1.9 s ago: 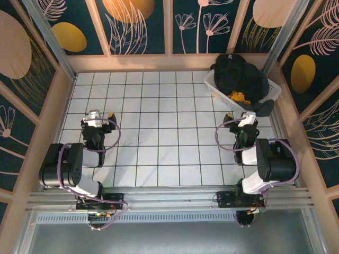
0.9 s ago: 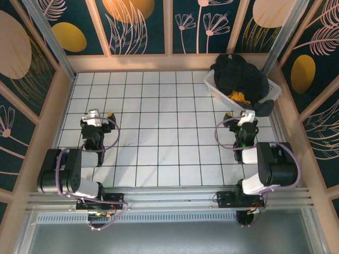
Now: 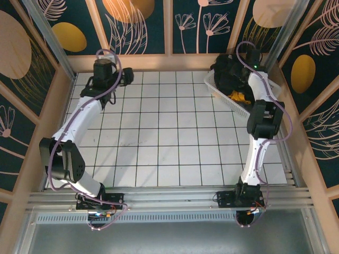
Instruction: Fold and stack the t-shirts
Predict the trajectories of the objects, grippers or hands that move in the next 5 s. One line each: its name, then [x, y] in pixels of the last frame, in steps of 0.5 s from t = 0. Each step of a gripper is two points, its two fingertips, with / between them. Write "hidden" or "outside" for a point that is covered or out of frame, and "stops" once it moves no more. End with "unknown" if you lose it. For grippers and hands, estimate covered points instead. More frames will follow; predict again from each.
black t-shirt: [239, 77] [242, 71] [237, 53] [184, 89] [153, 121] [154, 121] [154, 121] [154, 121] [152, 121] [146, 124] [145, 126]
robot's left gripper: [111, 74]/[127, 71] [121, 75]/[133, 74] [120, 76]/[131, 75] [105, 81]/[121, 79] [107, 99]/[122, 97] [107, 121]/[120, 119] [117, 127]/[126, 119] [122, 133]/[130, 125] [118, 131]/[118, 131] [102, 145]/[102, 145] [101, 141]/[101, 141]
robot's right gripper: [235, 71]/[246, 79] [242, 67]/[243, 67] [260, 12]/[260, 12] [163, 72]/[169, 71] [160, 111]/[170, 109] [181, 125]/[191, 126] [186, 125]/[196, 127] [186, 126]/[196, 128] [188, 125]/[197, 128] [190, 127]/[199, 129] [192, 125]/[192, 125]

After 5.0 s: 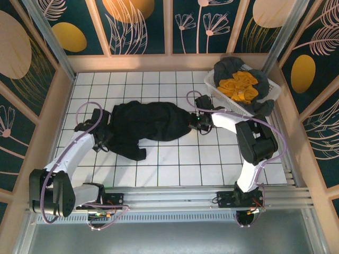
black t-shirt: [145, 126] [142, 108] [147, 75] [150, 76] [143, 78] [139, 81] [138, 110] [129, 112] [134, 114] [143, 117] [153, 120]
robot's left gripper: [101, 141]/[101, 141] [96, 87]/[96, 87] [75, 41]/[75, 41] [69, 41]/[69, 41] [35, 43]/[35, 43] [3, 33]/[3, 33] [79, 61]/[89, 47] [90, 97]/[100, 85] [108, 120]/[115, 113] [130, 126]/[137, 120] [140, 133]/[149, 125]
robot's right gripper: [192, 126]/[192, 126] [199, 84]/[199, 84] [221, 43]/[221, 43] [226, 43]/[226, 43] [244, 35]/[244, 35] [260, 28]/[260, 28] [211, 45]/[218, 50] [203, 79]/[210, 83] [161, 118]/[167, 119] [184, 118]/[188, 121] [203, 125]/[209, 129]

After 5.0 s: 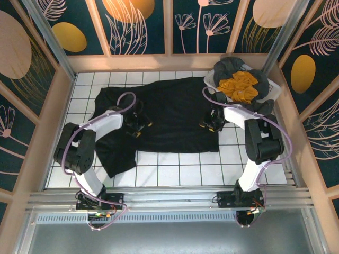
robot's left gripper: [140, 133]/[149, 125] [119, 111]/[126, 102] [119, 116]/[125, 110] [121, 117]/[124, 113] [122, 108]/[122, 108] [111, 68]/[111, 68] [116, 59]/[116, 59] [113, 57]/[116, 49] [106, 76]/[108, 70] [104, 149]/[108, 144] [105, 182]/[112, 176]
robot's right gripper: [203, 125]/[210, 128] [197, 105]/[205, 109] [196, 104]/[203, 109] [192, 100]/[198, 104] [192, 98]/[198, 102] [193, 98]/[199, 102] [195, 105]/[201, 109] [194, 108]/[201, 113] [199, 116]/[206, 121] [209, 128]/[217, 133] [207, 132]/[215, 136]

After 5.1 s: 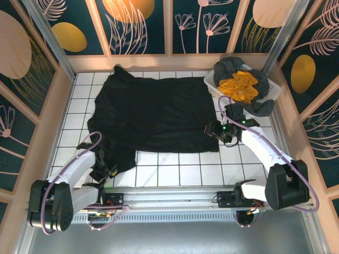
white laundry basket with clothes: [243, 89] [243, 89] [243, 88] [245, 87] [248, 86] stops
robot's left gripper: [106, 182]/[113, 176] [113, 172]/[113, 172] [109, 168]/[109, 168] [109, 167]/[109, 167] [109, 167]/[109, 167] [106, 165]/[106, 165] [105, 166]/[105, 166] [100, 167]/[100, 167] [98, 166]/[98, 166] [102, 129]/[102, 129] [103, 111]/[103, 111]
robot's right gripper: [207, 132]/[215, 136] [211, 134]/[219, 138] [208, 99]/[214, 103] [217, 87]/[221, 92] [215, 99]/[221, 105] [211, 141]/[219, 146] [213, 147]/[218, 150] [219, 148]/[219, 148] [221, 152]/[221, 152] [216, 131]/[216, 131] [216, 120]/[216, 120]

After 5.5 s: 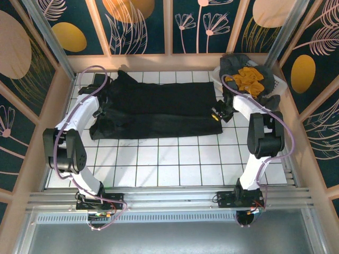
black t-shirt: [155, 110] [156, 110] [156, 110] [156, 112] [157, 119] [158, 125] stops
robot's left gripper: [98, 109]/[98, 109] [93, 113]/[101, 108] [100, 132]/[101, 131] [96, 130]/[97, 129] [95, 141]/[97, 139] [92, 129]/[98, 122] [119, 138]/[126, 131] [124, 139]/[126, 137] [132, 122]/[132, 122] [137, 119]/[137, 119] [137, 116]/[143, 114]
robot's right gripper: [215, 117]/[215, 117] [218, 114]/[224, 119] [215, 125]/[217, 126] [215, 128]/[217, 130] [218, 141]/[221, 143] [211, 127]/[218, 132] [192, 116]/[199, 120] [192, 116]/[199, 120] [194, 115]/[200, 119] stops

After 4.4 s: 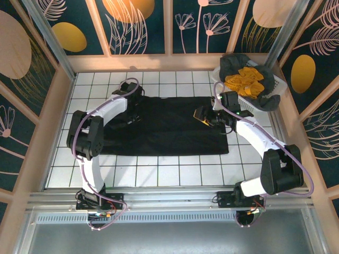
robot's left gripper: [137, 120]/[137, 120] [138, 118]/[145, 115] [130, 119]/[135, 118] [134, 125]/[137, 125] [138, 124]/[138, 124] [140, 123]/[141, 123] [143, 121]/[144, 121] [129, 121]/[138, 121] [110, 114]/[117, 111] [118, 115]/[123, 113] [117, 115]/[122, 113]
robot's right gripper: [195, 115]/[201, 119] [195, 115]/[201, 119] [195, 116]/[201, 120] [195, 116]/[201, 120] [195, 116]/[201, 120] [195, 116]/[201, 120] [194, 116]/[200, 120] [194, 116]/[200, 120] [177, 115]/[183, 118] [144, 117]/[150, 118] [138, 116]/[145, 115]

